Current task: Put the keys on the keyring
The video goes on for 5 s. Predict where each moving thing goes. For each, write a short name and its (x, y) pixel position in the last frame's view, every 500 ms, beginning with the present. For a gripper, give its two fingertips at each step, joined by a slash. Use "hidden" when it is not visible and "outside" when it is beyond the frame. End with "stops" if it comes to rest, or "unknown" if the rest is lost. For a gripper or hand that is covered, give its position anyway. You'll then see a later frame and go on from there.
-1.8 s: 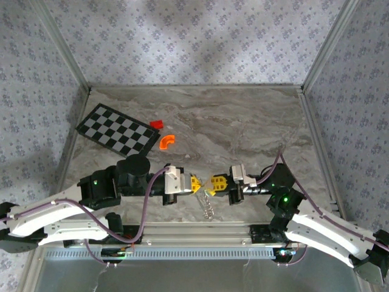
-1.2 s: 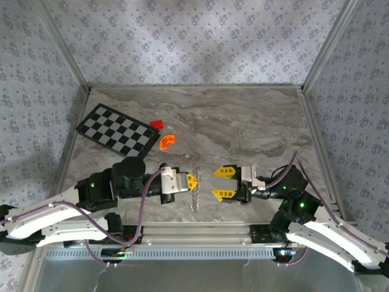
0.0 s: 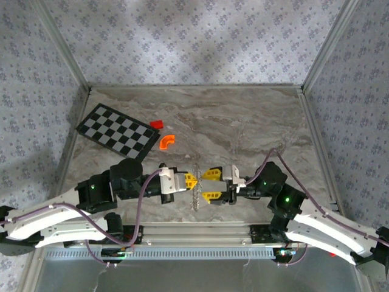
metal disc with keyrings: (196, 187) (199, 190) (202, 189) (199, 188) (197, 189) (196, 184) (204, 171) (206, 160) (205, 149) (204, 140) (199, 140)
key with green tag: (200, 186) (202, 184) (208, 181) (209, 181) (208, 180) hidden hidden hidden hidden hidden hidden
robot's left gripper: (196, 179)/(196, 179) (198, 178)/(198, 178) (198, 178)/(198, 178) (198, 180)/(198, 180) (194, 179)/(194, 179) (194, 176)/(194, 176) (184, 178)/(188, 186) (172, 172)/(181, 187) (160, 164)/(178, 183) stops
robot's right gripper: (201, 193)/(202, 178) (200, 188)/(200, 180) (205, 182)/(205, 181) (207, 180)/(207, 180) (205, 179)/(205, 178) (204, 171)/(204, 171) (209, 158)/(209, 157) (217, 148)/(217, 148) (216, 139)/(216, 139) (211, 129)/(211, 129) (202, 128)/(202, 128)

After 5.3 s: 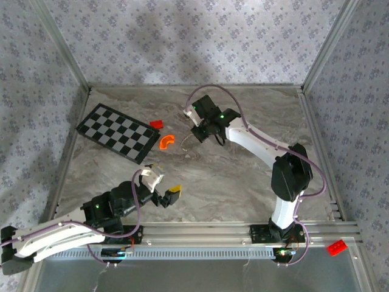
metal disc with keyrings: (196, 140) (196, 145) (197, 151) (198, 156) (198, 162) (198, 163) (199, 164) stops
robot's left gripper: (162, 169)/(180, 185) (154, 166)/(173, 182) (157, 167)/(175, 183) (157, 167)/(175, 183) (158, 167)/(177, 183) (161, 166)/(179, 182) (161, 165)/(179, 181) (161, 165)/(180, 181) (160, 164)/(180, 178) (149, 159)/(171, 167) (122, 158)/(147, 159)
robot's right gripper: (199, 129)/(199, 129) (200, 140)/(200, 140) (206, 155)/(206, 155) (209, 165)/(210, 165) (209, 174)/(209, 174) (209, 179)/(209, 179) (210, 182)/(210, 182) (212, 184)/(213, 183) (212, 184)/(216, 181) (219, 176)/(228, 171) (230, 168)/(251, 161)

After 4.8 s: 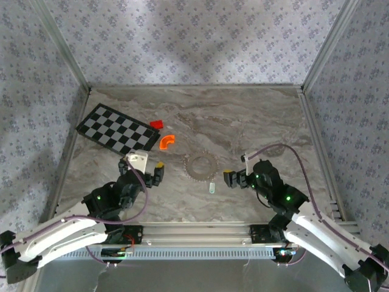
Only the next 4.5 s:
robot's left gripper: (134, 157)/(158, 162) (119, 158)/(144, 159) (101, 159)/(127, 156) (98, 165)/(123, 161) (100, 162)/(123, 160) (98, 158)/(120, 153) (100, 151)/(122, 146) (102, 146)/(124, 141) (107, 142)/(128, 139) (105, 142)/(126, 138)
robot's right gripper: (226, 171)/(246, 163) (240, 161)/(262, 157) (253, 155)/(276, 154) (254, 160)/(277, 159) (256, 156)/(278, 155) (255, 151)/(277, 151) (257, 144)/(279, 145) (263, 143)/(284, 145) (265, 136)/(286, 139) (266, 137)/(287, 141)

